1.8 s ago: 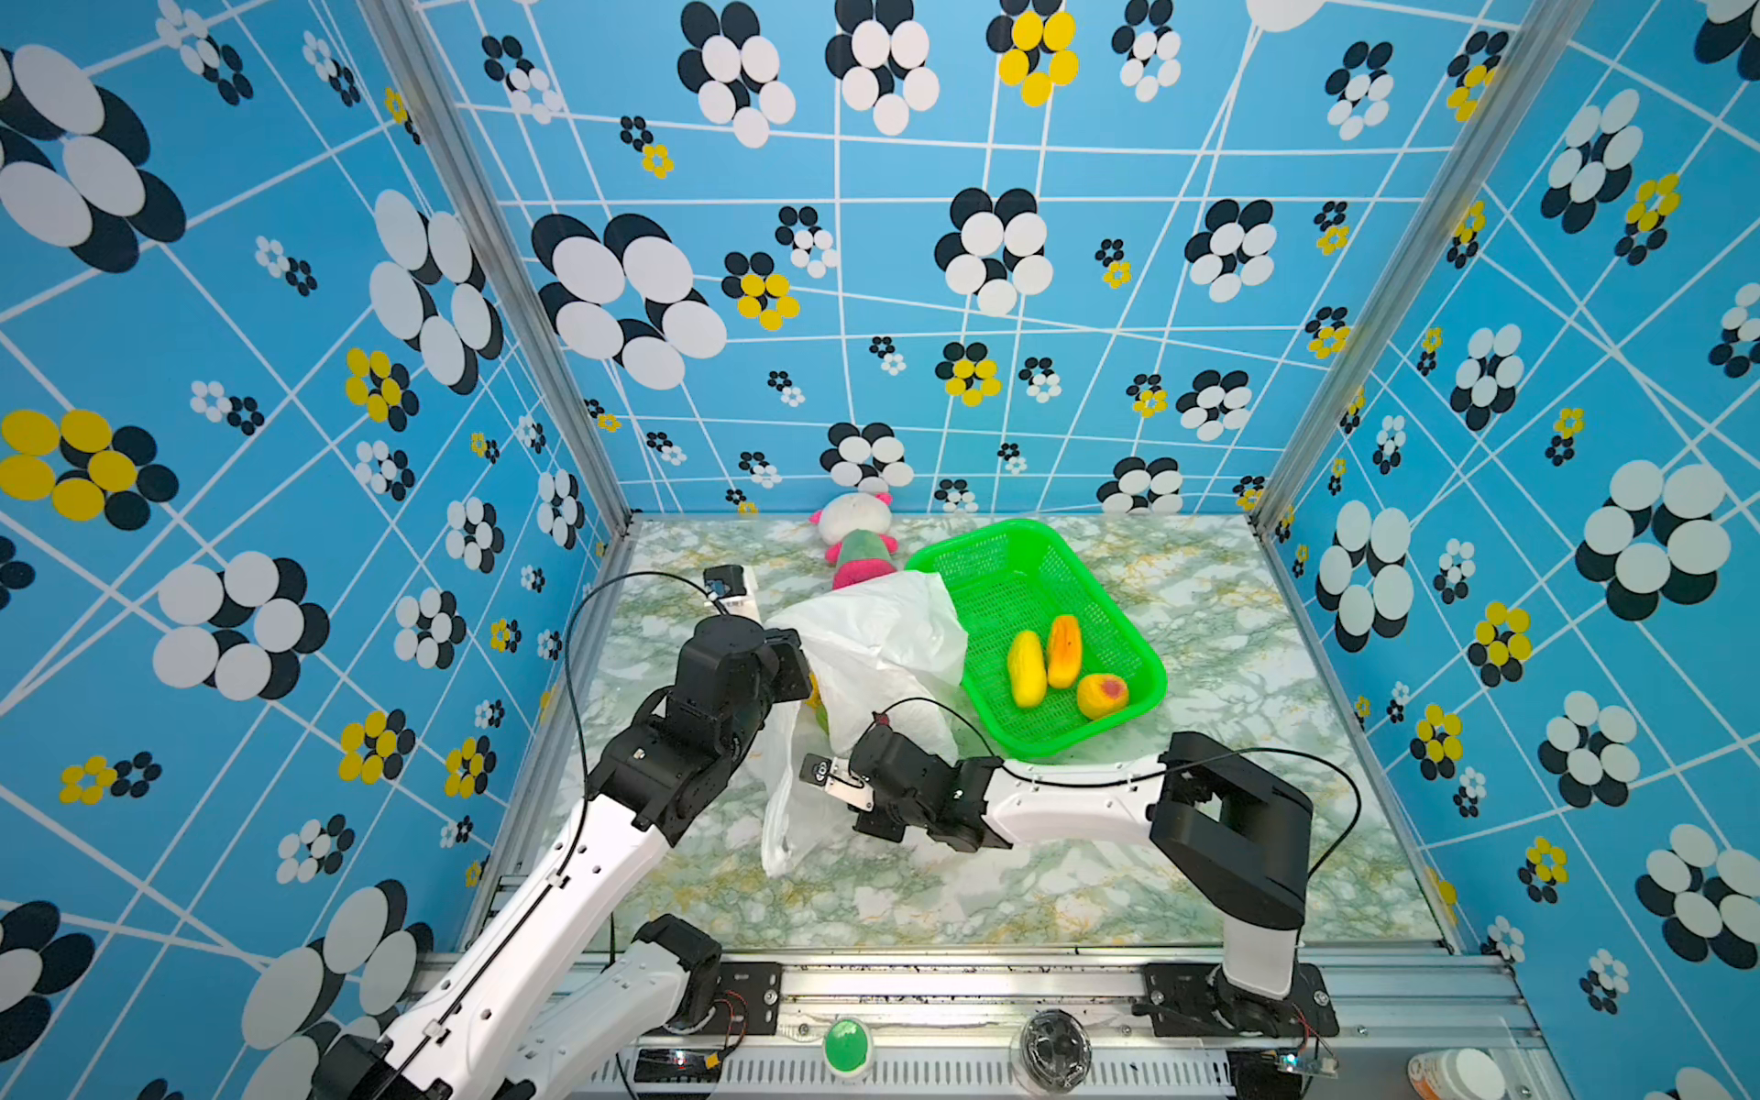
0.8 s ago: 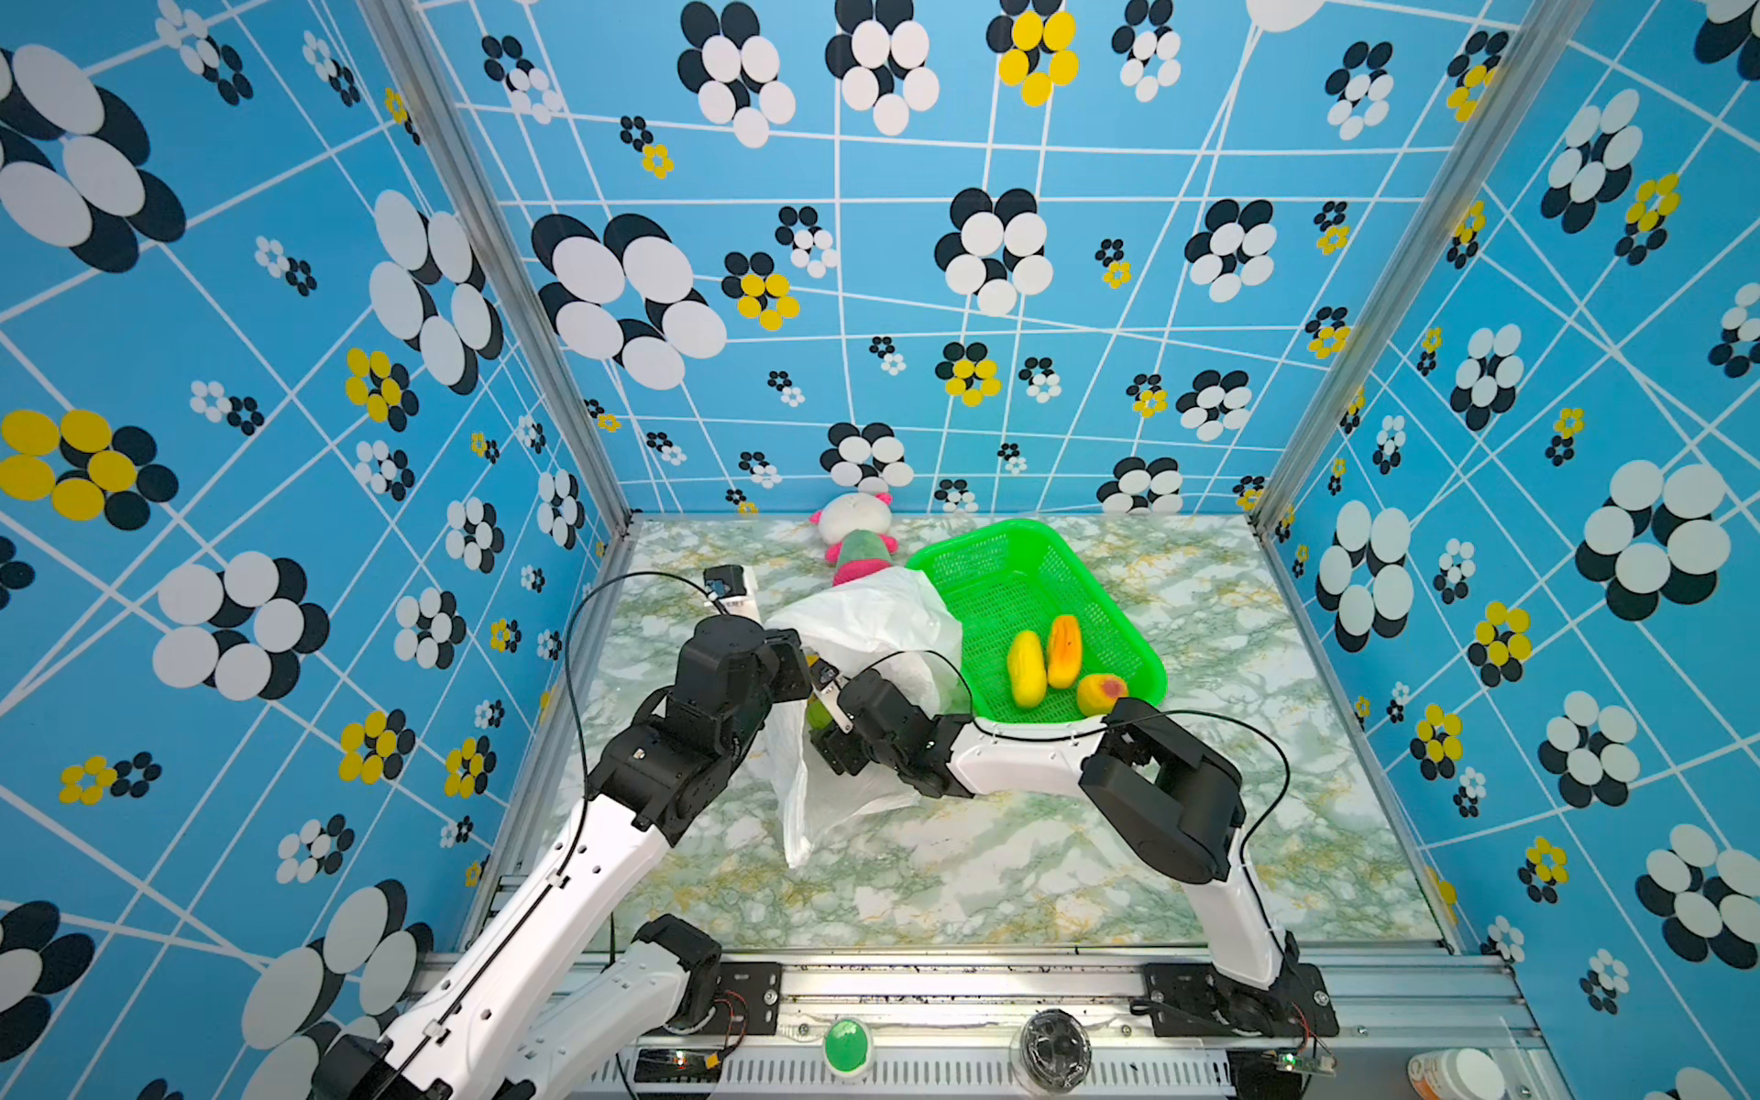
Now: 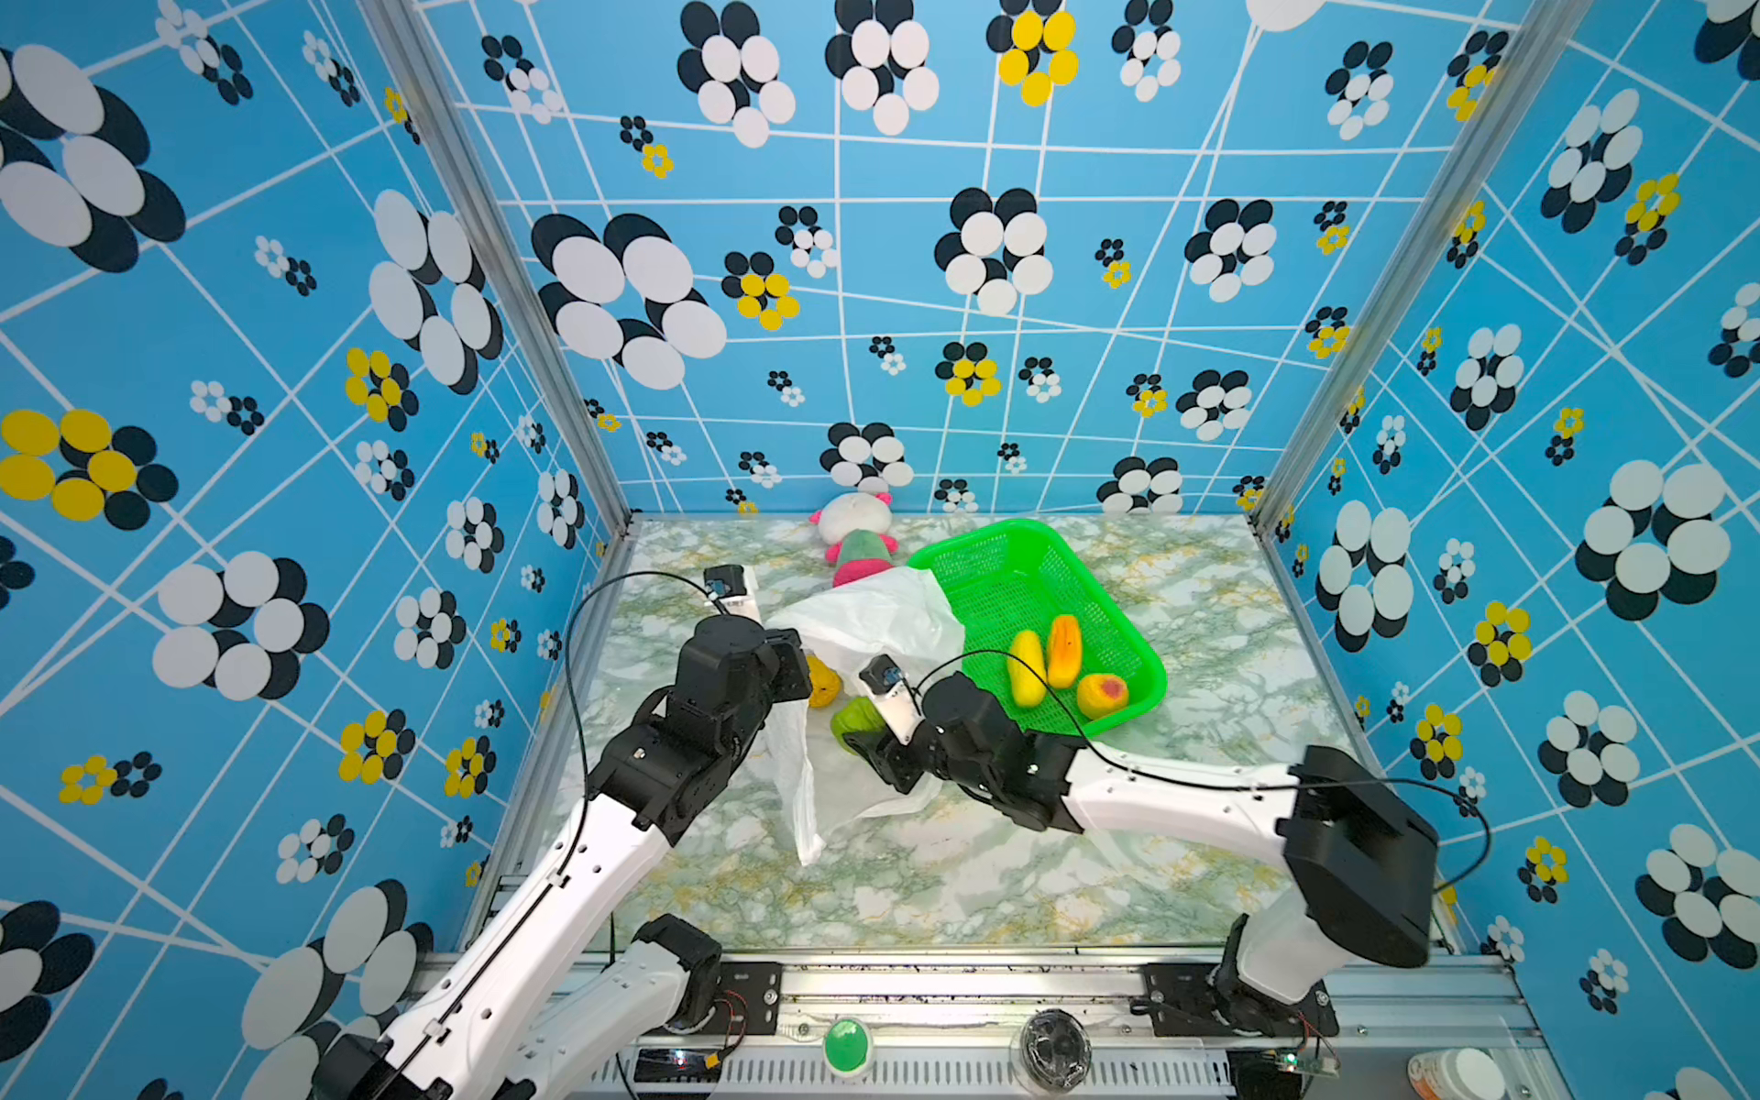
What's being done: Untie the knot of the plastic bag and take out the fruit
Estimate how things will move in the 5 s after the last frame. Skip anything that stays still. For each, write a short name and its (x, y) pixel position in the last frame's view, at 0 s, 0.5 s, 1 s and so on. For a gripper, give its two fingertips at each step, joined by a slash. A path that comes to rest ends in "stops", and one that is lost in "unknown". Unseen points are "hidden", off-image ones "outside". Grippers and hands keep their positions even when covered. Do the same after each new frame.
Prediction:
round green fruit: (858, 723) (959, 688) (1011, 666) stops
robot's right gripper: (846, 737)/(869, 710) (946, 725)/(972, 695) (1028, 648)/(1061, 642) (997, 652)/(1027, 649) (989, 672)/(1037, 668) (1035, 662)/(1078, 657) (986, 715)/(1015, 690) (869, 803)/(884, 761) (838, 825)/(844, 797) (863, 758)/(880, 727) (879, 726)/(915, 685)

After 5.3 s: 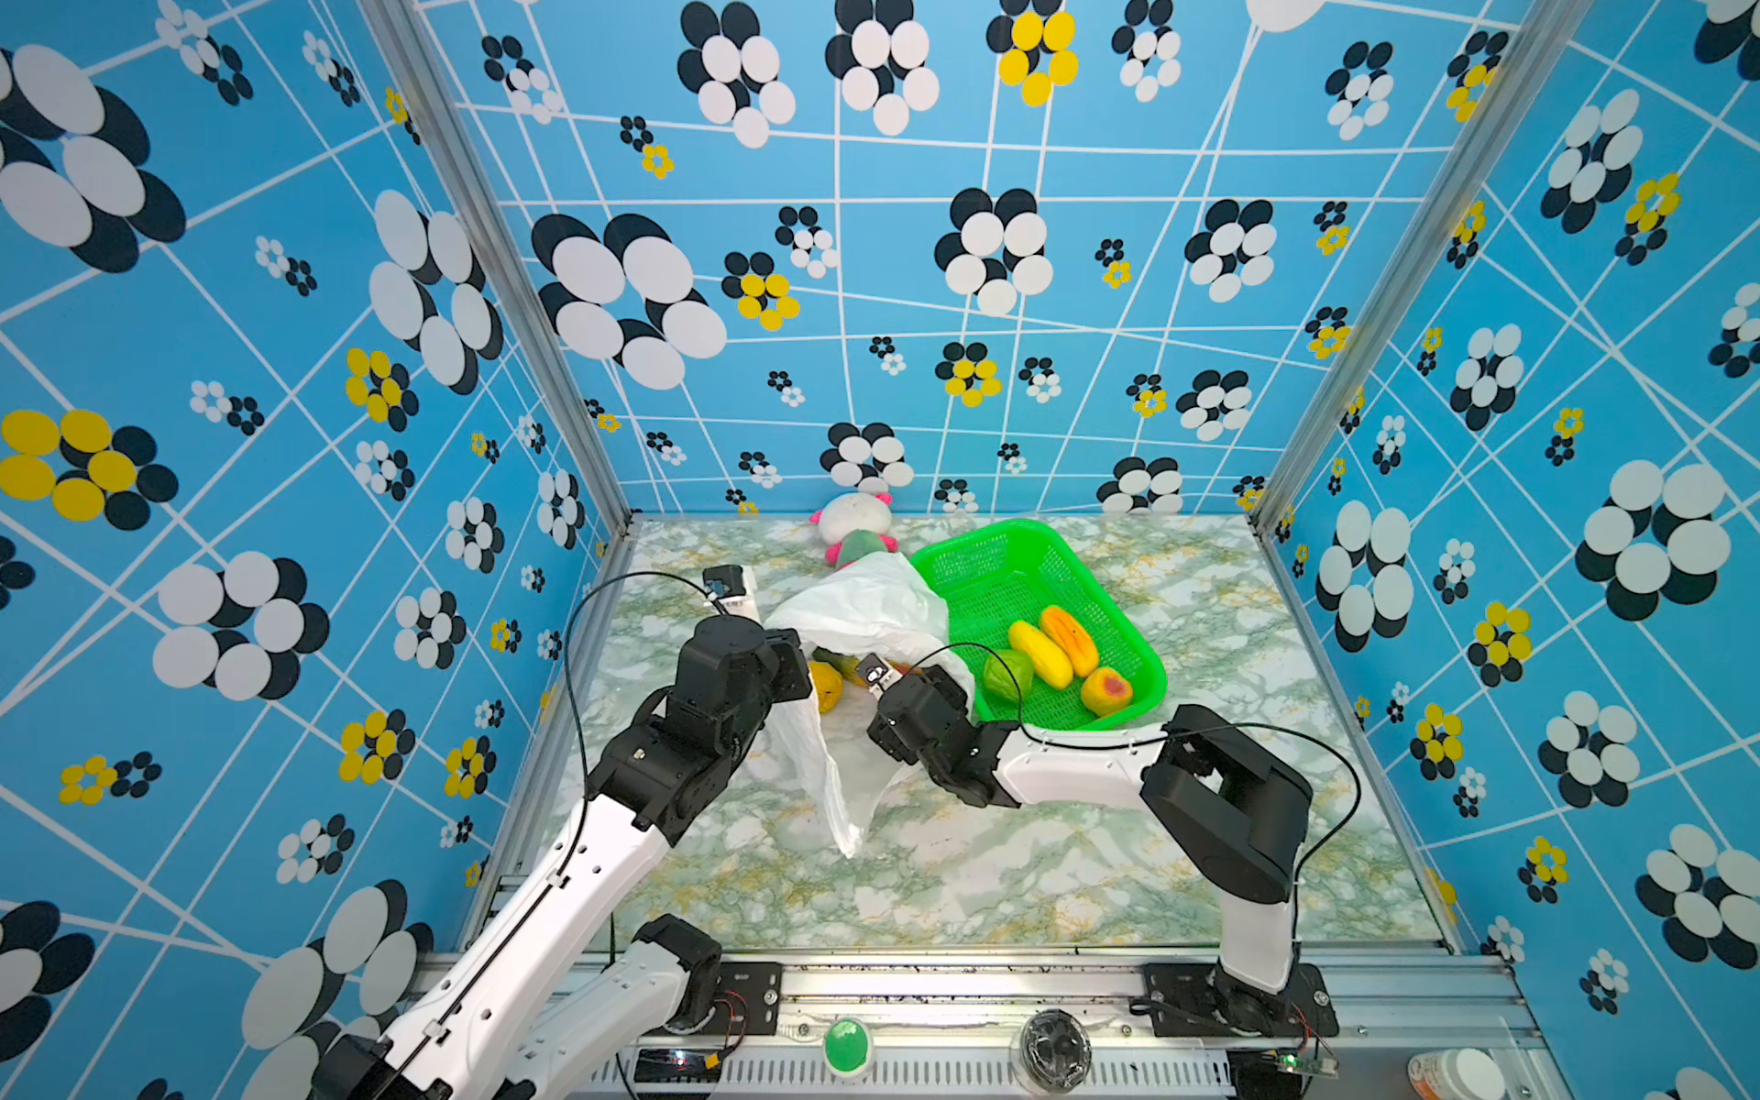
white plastic bag: (855, 679) (860, 677) (858, 676) (858, 676) (857, 676) (855, 674) (858, 674) (862, 676) (866, 685) (873, 691) (877, 707)
round red fruit: (888, 704) (886, 700) (886, 699) (888, 701) (887, 701) (886, 699) (883, 692) (890, 690) (941, 681) (1023, 662) (1082, 647)
robot's right gripper: (883, 712)/(924, 673) (889, 711)/(918, 685) (902, 720)/(922, 701) (903, 732)/(925, 704) (863, 770)/(879, 739) (866, 723)/(909, 682) (861, 699)/(903, 671) (877, 709)/(905, 689) (890, 721)/(916, 693) (985, 693)/(1016, 671) (1067, 642)/(1100, 648)

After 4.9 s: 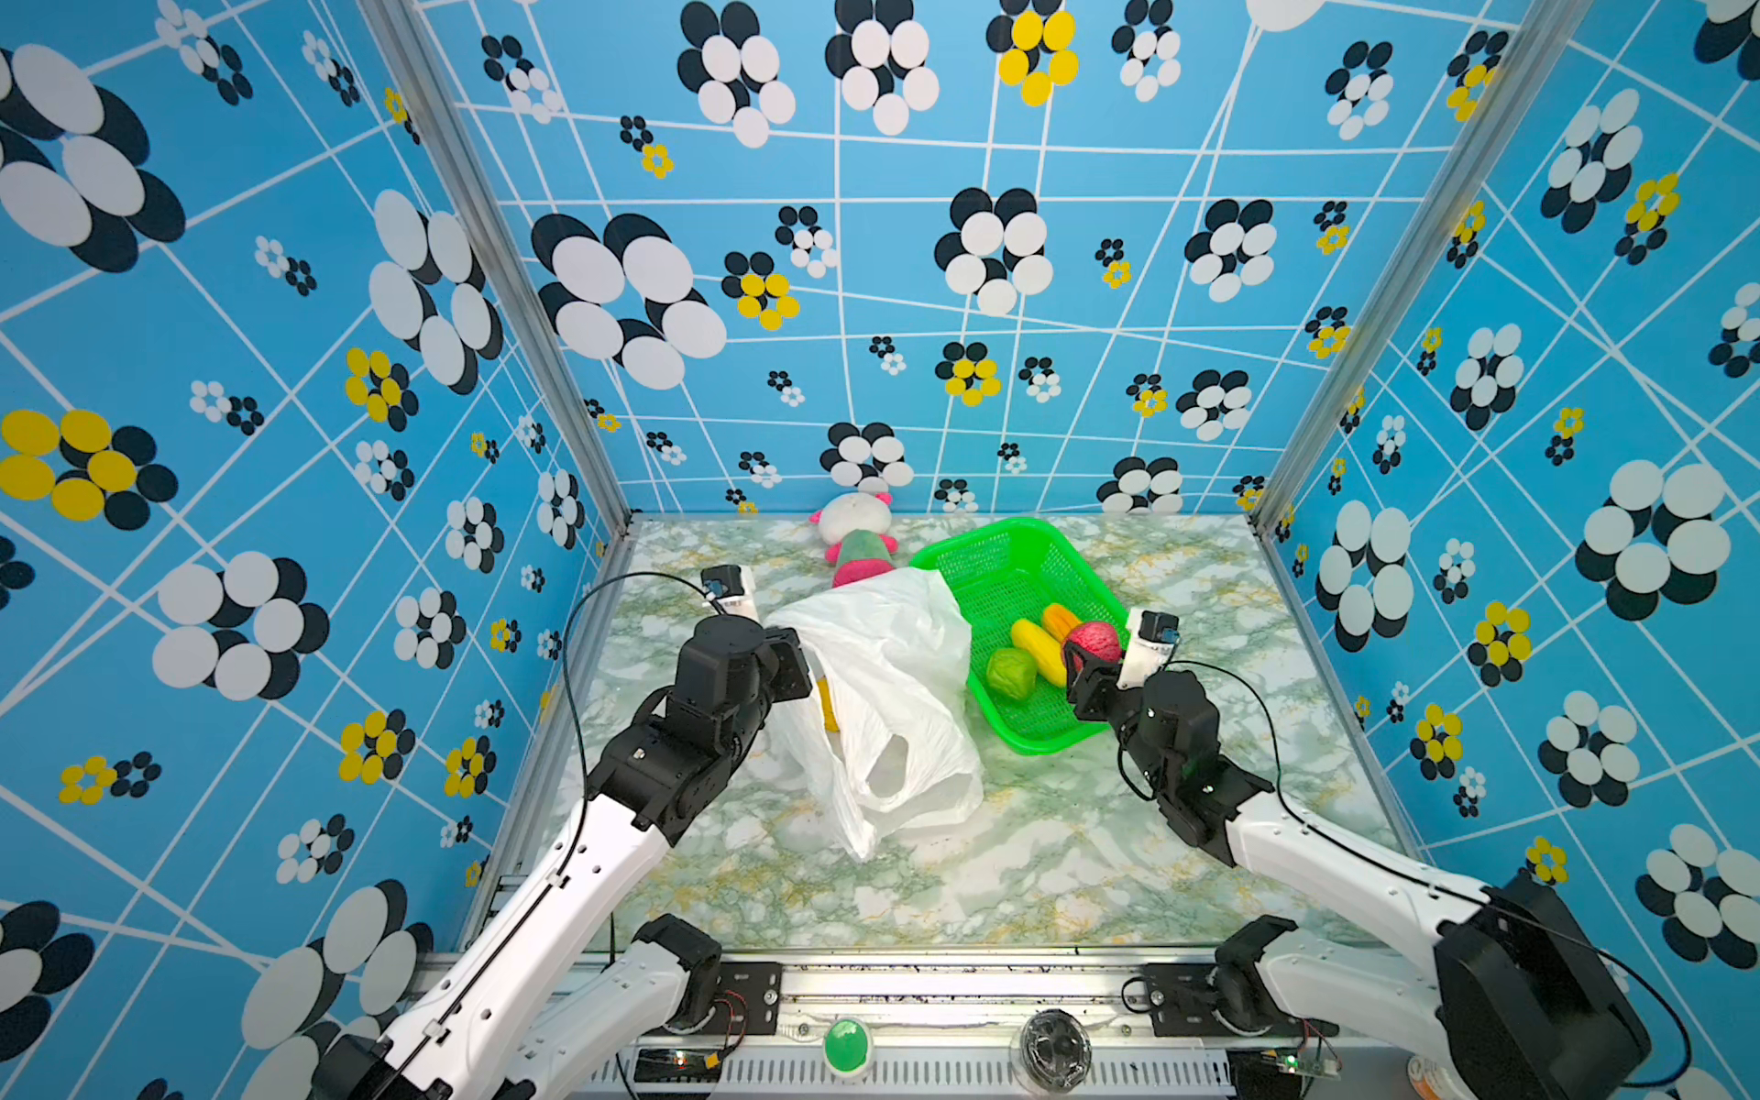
round red fruit: (1092, 649) (1059, 646) (1059, 662) (1060, 673) (1018, 713) (925, 745) (894, 746) (954, 720) (1032, 673) (1036, 703) (1037, 714)
robot's right gripper: (1068, 645)/(1101, 648) (1026, 632)/(1056, 639) (1021, 658)/(1064, 667) (1038, 657)/(1079, 659) (1003, 700)/(1037, 674) (890, 757)/(916, 715) (856, 773)/(880, 730) (947, 685)/(987, 658) (998, 654)/(1038, 649) (1000, 669)/(1061, 665) (999, 713)/(1022, 695)

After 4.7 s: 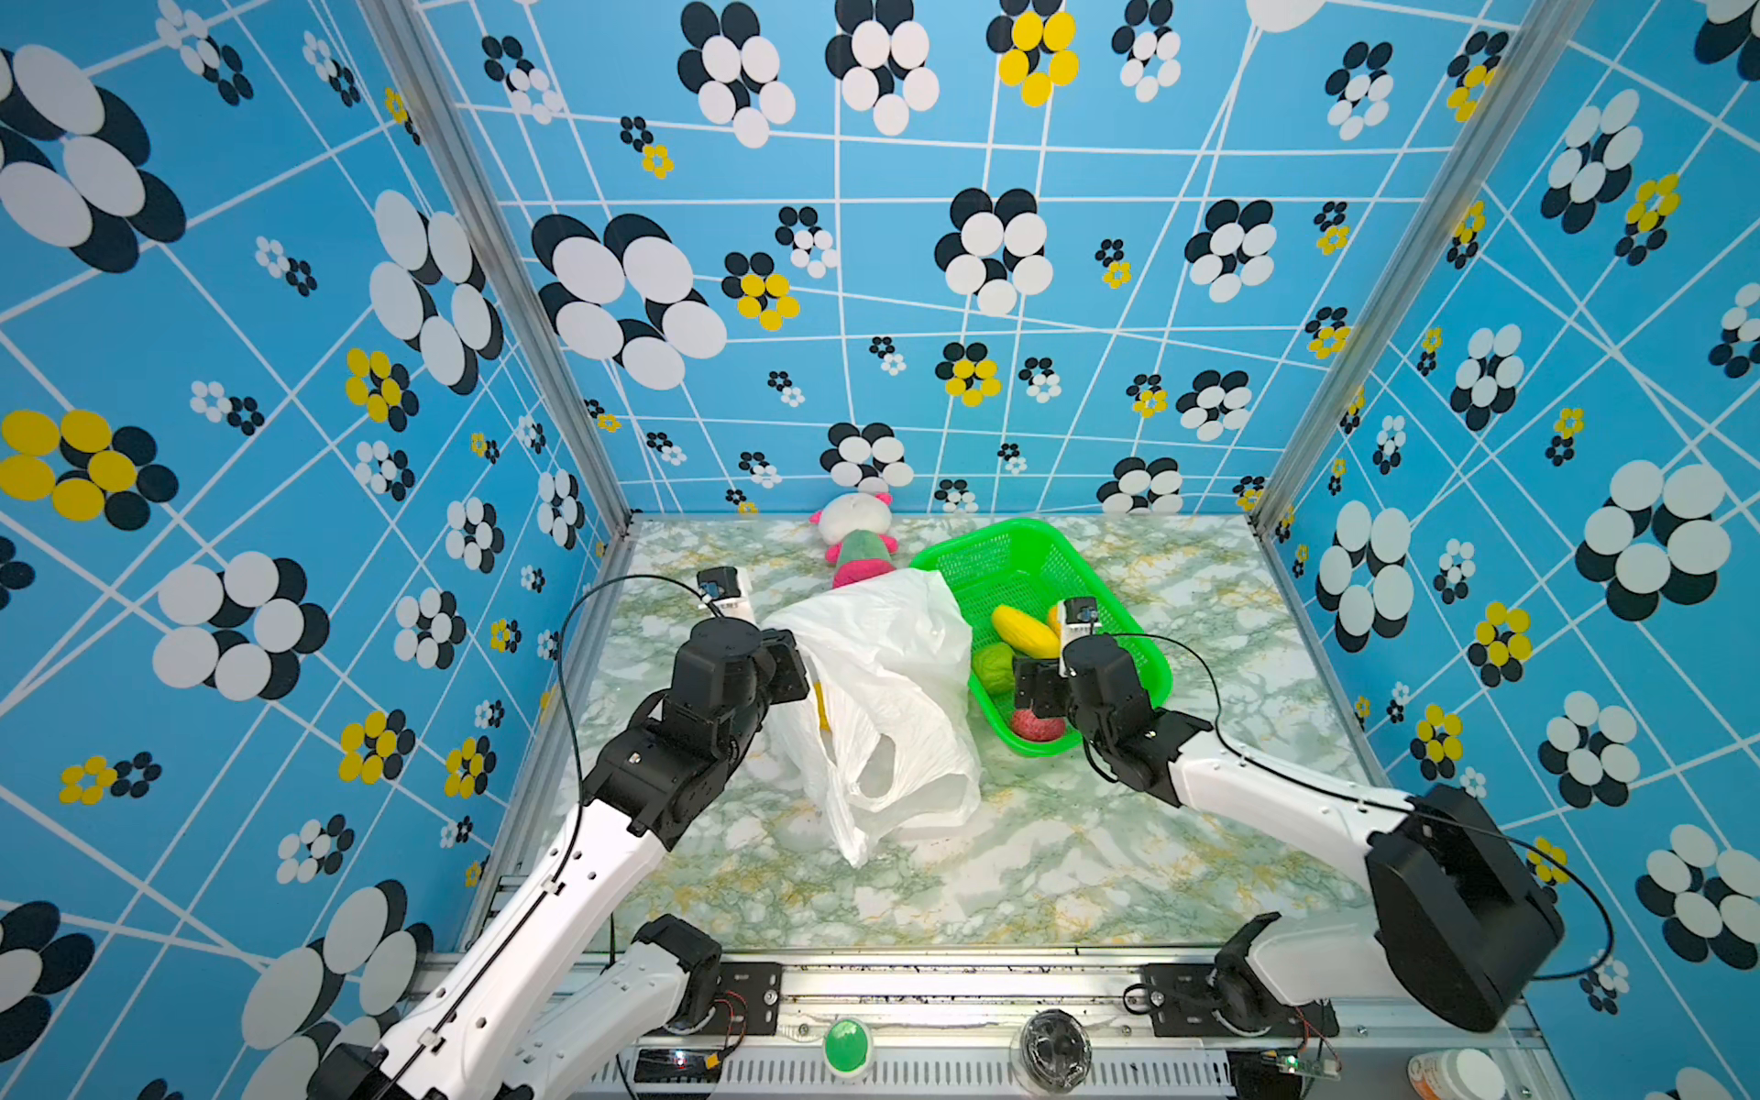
long yellow fruit: hidden hidden hidden hidden hidden hidden hidden (888, 701) (884, 728) (887, 741) (849, 764)
round yellow-orange fruit: (831, 704) (831, 704) (831, 704) (831, 703) (831, 701) (831, 700) (831, 698) (831, 703) (833, 717) (839, 730) (849, 736)
robot's right gripper: (1015, 661)/(1076, 657) (964, 758)/(976, 737) (866, 799)/(868, 792) (865, 757)/(873, 743) (871, 722)/(905, 686) (885, 707)/(931, 670) (895, 700)/(935, 673) (899, 712)/(914, 699) (862, 761)/(872, 743) (895, 767)/(904, 748) (855, 787)/(863, 767)

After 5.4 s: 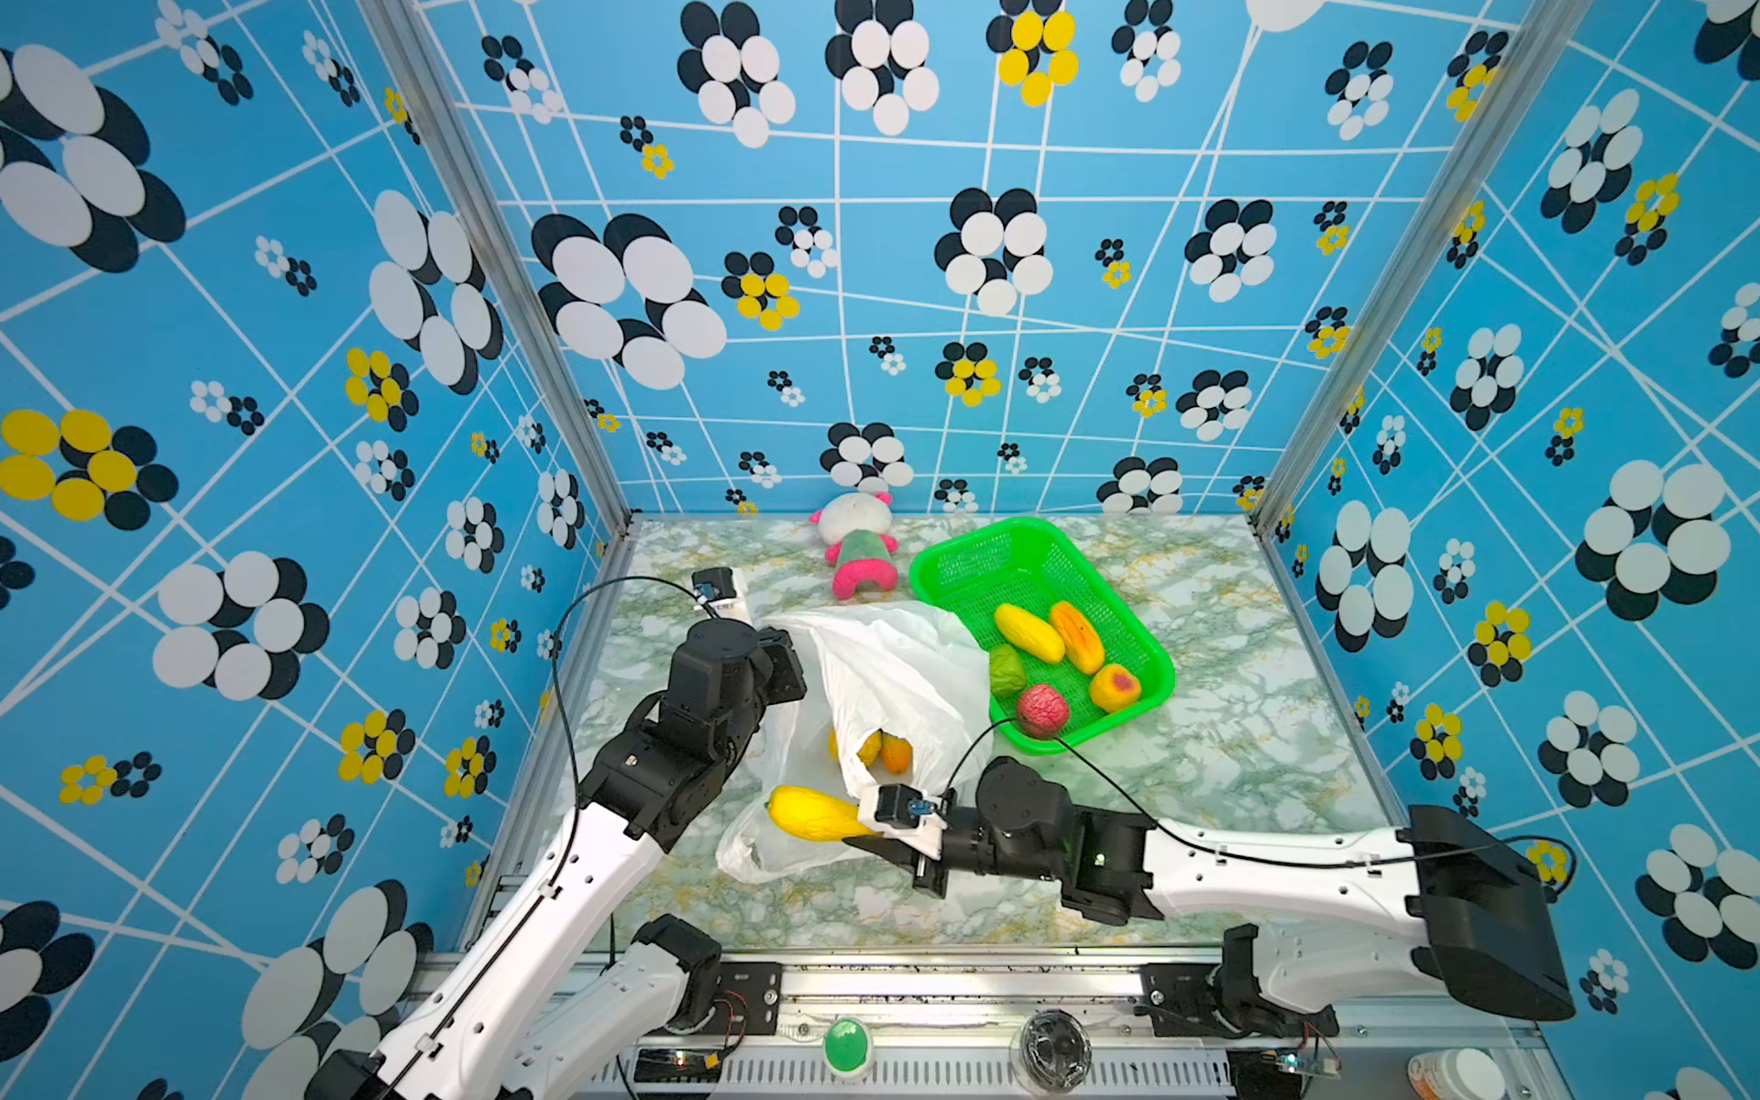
long yellow fruit: (817, 814) (938, 722) (1059, 620) (1067, 633) (1072, 678) stops
round yellow-orange fruit: (855, 742) (855, 742) (855, 742) (855, 745) (855, 745) (855, 745) (855, 745) (850, 738) (842, 724) (845, 713) (847, 704)
green and orange mango: (894, 742) (894, 739) (894, 735) (889, 739) (888, 740) (888, 740) (888, 740) (885, 735) (879, 727) (875, 716) (875, 709)
robot's right gripper: (845, 840)/(849, 817) (931, 815)/(938, 792) (1057, 642)/(1073, 640) (1052, 662)/(1067, 664) (1056, 670)/(1092, 674) (1048, 672)/(1066, 668) (888, 849)/(895, 815) (868, 837)/(873, 806) (831, 769)/(862, 719) (812, 736)/(859, 697) (819, 726)/(871, 685)

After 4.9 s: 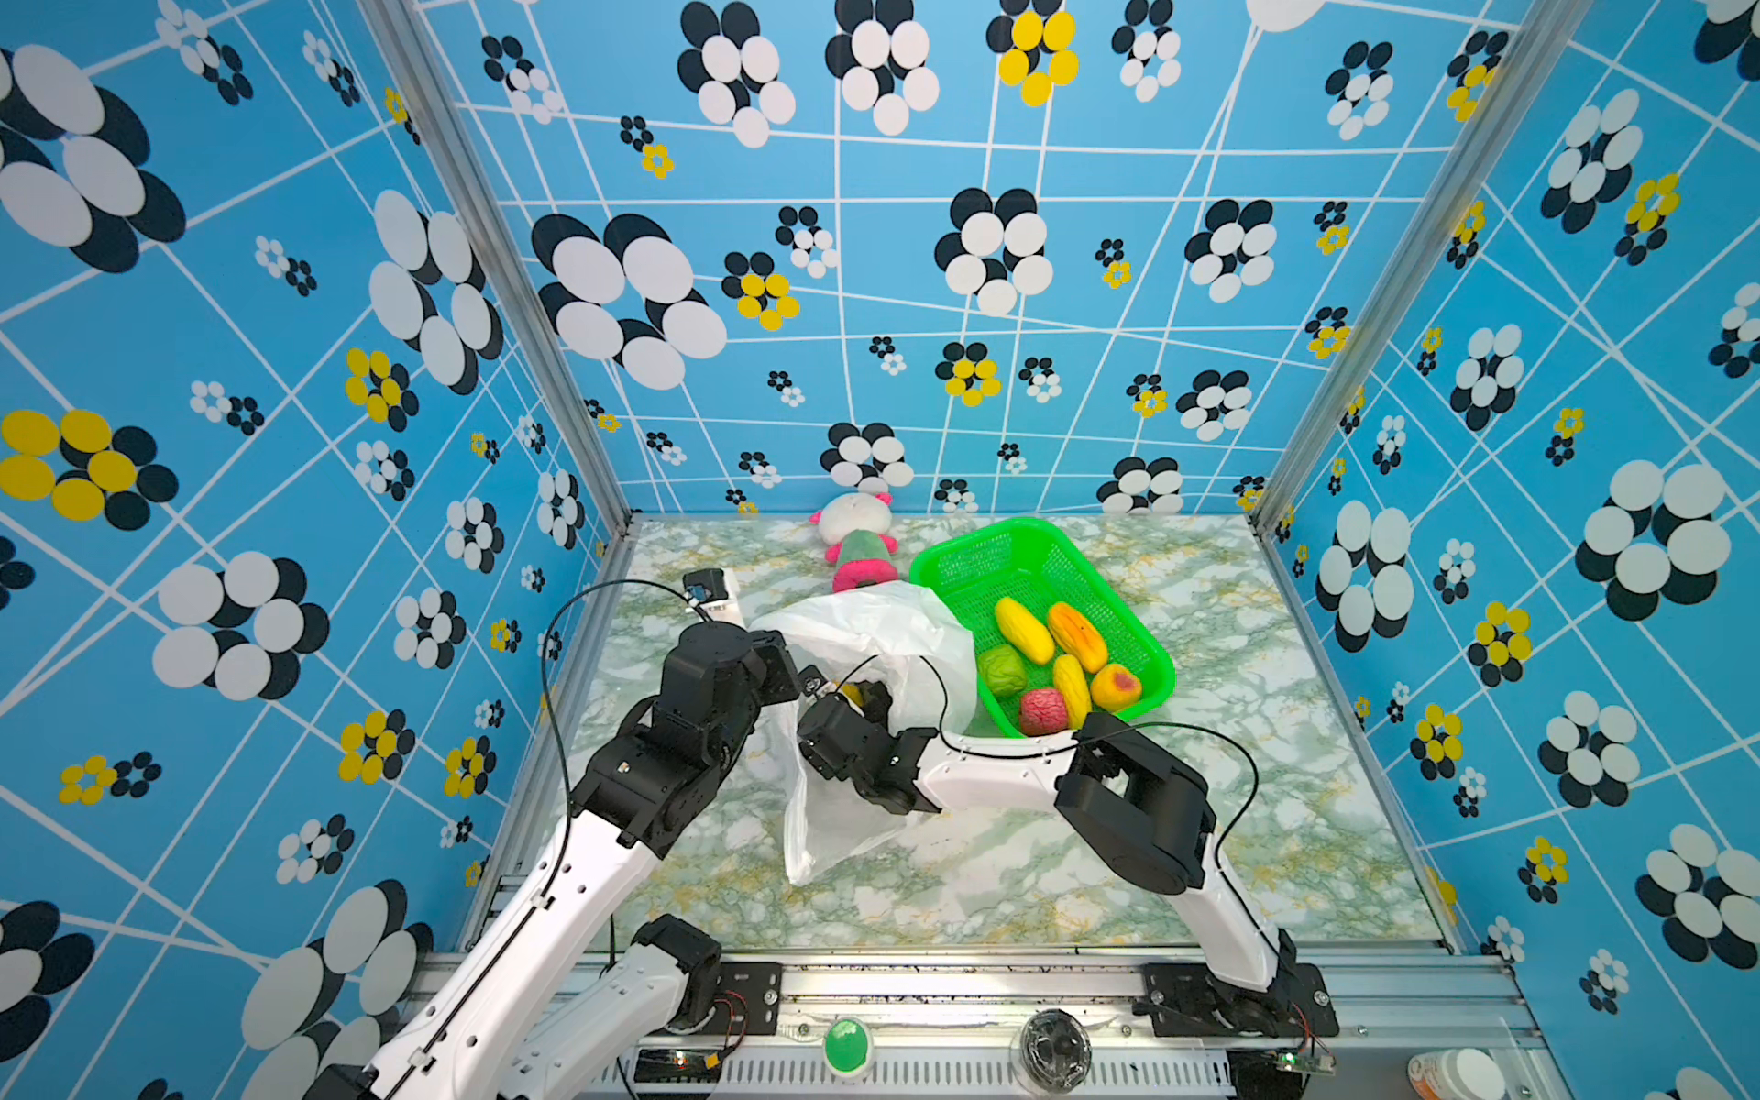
round yellow-orange fruit: (847, 704) hidden hidden (837, 725) (888, 722) (1003, 648) (1042, 619) stops
long yellow fruit: (1023, 630) (1023, 630) (1023, 630) (1023, 630) (1023, 630) (1023, 630) (1015, 626) (969, 606) stops
robot's right gripper: (819, 730)/(868, 692) (804, 715)/(845, 681) (838, 736)/(870, 708) (820, 757)/(850, 722) (866, 758)/(896, 719) (989, 657)/(1028, 646) (1028, 640)/(1064, 642) (1019, 626)/(1068, 626) (1026, 642)/(1075, 641) (955, 700)/(984, 675) (857, 785)/(865, 764)

